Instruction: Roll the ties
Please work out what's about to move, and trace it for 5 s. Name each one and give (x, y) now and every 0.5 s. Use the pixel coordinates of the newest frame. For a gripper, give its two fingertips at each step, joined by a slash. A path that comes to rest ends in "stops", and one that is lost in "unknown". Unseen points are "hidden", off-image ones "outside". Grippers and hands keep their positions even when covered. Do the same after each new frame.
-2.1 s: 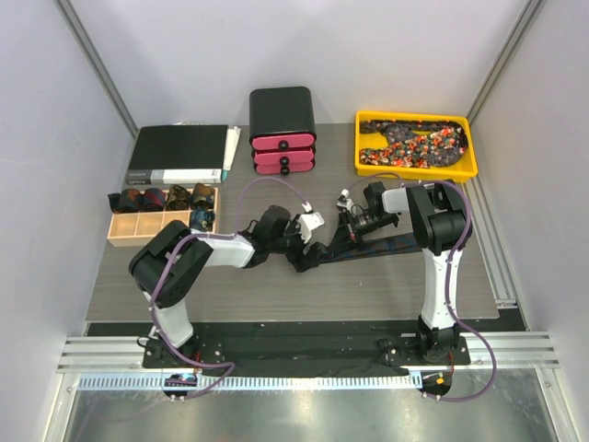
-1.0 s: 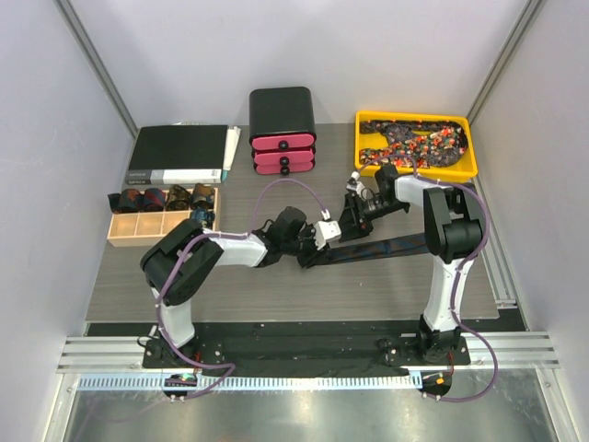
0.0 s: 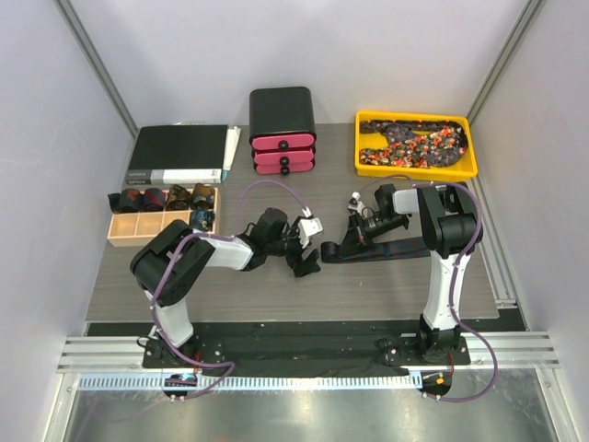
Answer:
robot's left gripper: (312, 245)/(321, 269) (329, 246)/(334, 265) (332, 250)/(334, 258) (329, 251)/(331, 259) (324, 253)/(324, 262) (325, 250)/(326, 258) (325, 250)/(326, 258) (322, 246)/(325, 259) (324, 247)/(329, 264) (331, 252)/(333, 259) (328, 244)/(332, 250)
robot's right gripper: (338, 256)/(338, 256) (337, 256)/(337, 256) (341, 243)/(347, 248) (351, 256)/(354, 257) (346, 256)/(348, 258) (342, 250)/(347, 253) (333, 240)/(340, 245) (337, 250)/(337, 250) (338, 254)/(338, 254) (338, 251)/(341, 253) (355, 249)/(359, 250)

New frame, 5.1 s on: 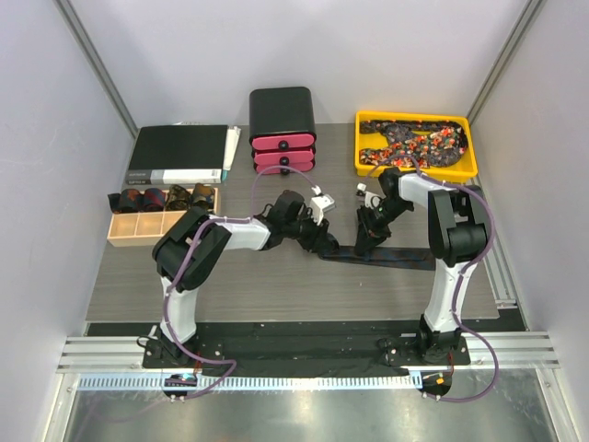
dark blue striped tie: (385, 257) (381, 256) (380, 251) (380, 245) (379, 243) stops
robot's left gripper: (325, 241)/(330, 247) (322, 249)/(325, 255) (321, 258)/(322, 266) (320, 247)/(322, 255) (314, 247)/(317, 255) (315, 244)/(319, 251) (316, 243)/(319, 251) (316, 242)/(320, 251) (307, 241)/(317, 256) (321, 242)/(326, 252) (326, 241)/(332, 252)
robot's right gripper: (356, 251)/(360, 252) (355, 254)/(357, 254) (352, 255)/(355, 256) (350, 239)/(354, 240) (348, 242)/(352, 243) (342, 233)/(349, 238) (327, 237)/(334, 242) (328, 244)/(328, 244) stops

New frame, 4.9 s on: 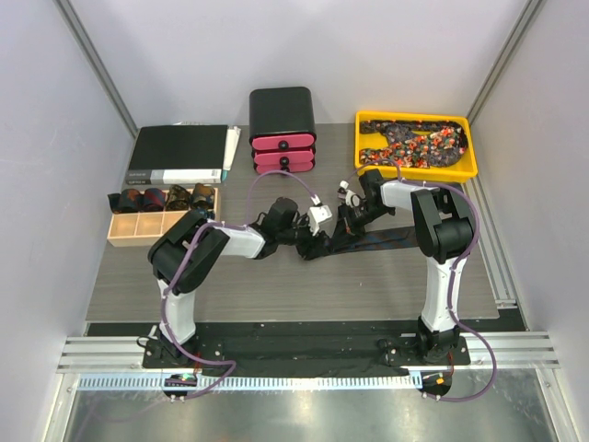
robot's left gripper: (324, 241)/(330, 253) (329, 241)/(333, 251) (329, 242)/(333, 252) (330, 242)/(334, 252) (332, 241)/(336, 251) (331, 240)/(334, 250) (300, 233)/(313, 257) (309, 223)/(320, 249) (335, 232)/(339, 257) (340, 240)/(341, 250) (334, 244)/(337, 254)
robot's right gripper: (331, 248)/(331, 248) (331, 248)/(331, 248) (331, 246)/(334, 247) (339, 237)/(344, 240) (335, 234)/(342, 240) (338, 241)/(338, 242) (344, 249)/(344, 249) (343, 249)/(344, 250) (344, 249)/(344, 249) (343, 249)/(344, 249) (345, 245)/(349, 248)

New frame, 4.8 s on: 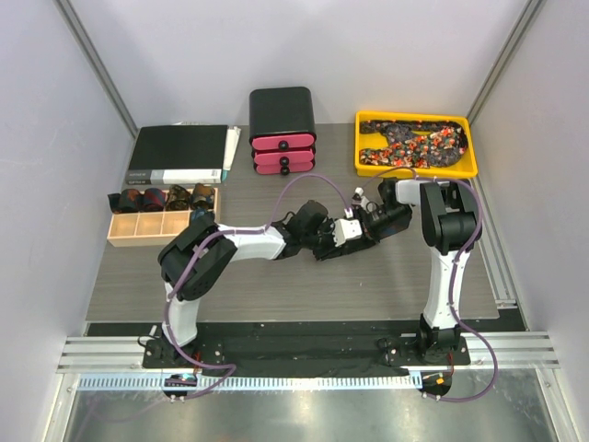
robot's left gripper: (336, 242)/(339, 253) (334, 243)/(337, 253) (325, 244)/(329, 253) (325, 245)/(328, 255) (328, 242)/(331, 252) (328, 242)/(331, 252) (320, 240)/(325, 256) (326, 236)/(333, 259) (320, 234)/(325, 260) (334, 227)/(336, 252) (335, 241)/(335, 249)
robot's right gripper: (343, 249)/(346, 252) (346, 231)/(350, 233) (348, 241)/(351, 243) (343, 239)/(349, 243) (336, 244)/(343, 250) stops

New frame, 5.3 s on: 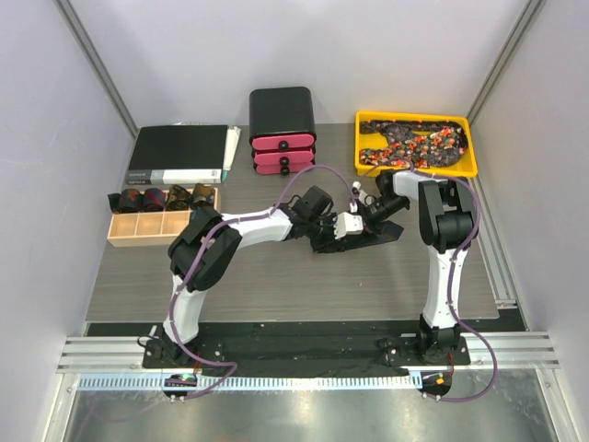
dark blue striped tie: (368, 237) (365, 240) (363, 242) (363, 242) (364, 242) (364, 242) (364, 242) (363, 243) (360, 248) stops
robot's right gripper: (344, 244)/(347, 246) (349, 238)/(352, 239) (348, 242)/(351, 244) (341, 236)/(348, 241) (331, 237)/(336, 241) (333, 237)/(340, 243) (333, 239)/(335, 242) (336, 242)/(336, 242) (341, 247)/(342, 247) (341, 247)/(341, 247) (334, 253)/(335, 253)

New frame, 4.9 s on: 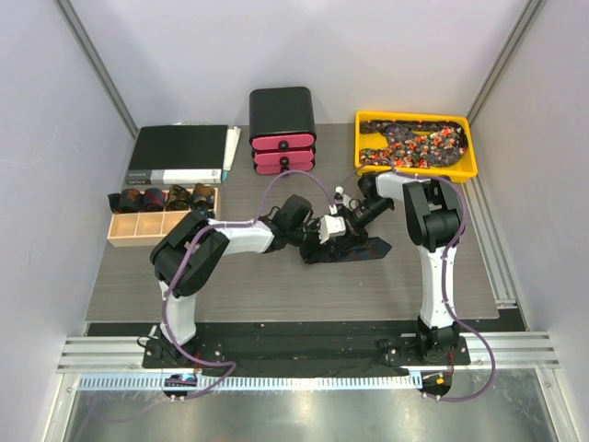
robot's left gripper: (327, 247)/(330, 261) (327, 248)/(330, 261) (328, 247)/(332, 259) (329, 247)/(332, 259) (326, 246)/(332, 262) (337, 242)/(343, 257) (336, 247)/(339, 256) (334, 246)/(337, 254) stops
robot's right gripper: (334, 253)/(335, 253) (333, 248)/(338, 250) (338, 232)/(345, 238) (340, 243)/(341, 244) (342, 246)/(342, 246) (346, 250)/(346, 250) (345, 247)/(350, 249) (345, 238)/(352, 243) (347, 232)/(354, 237) (343, 241)/(345, 241) (343, 244)/(344, 245)

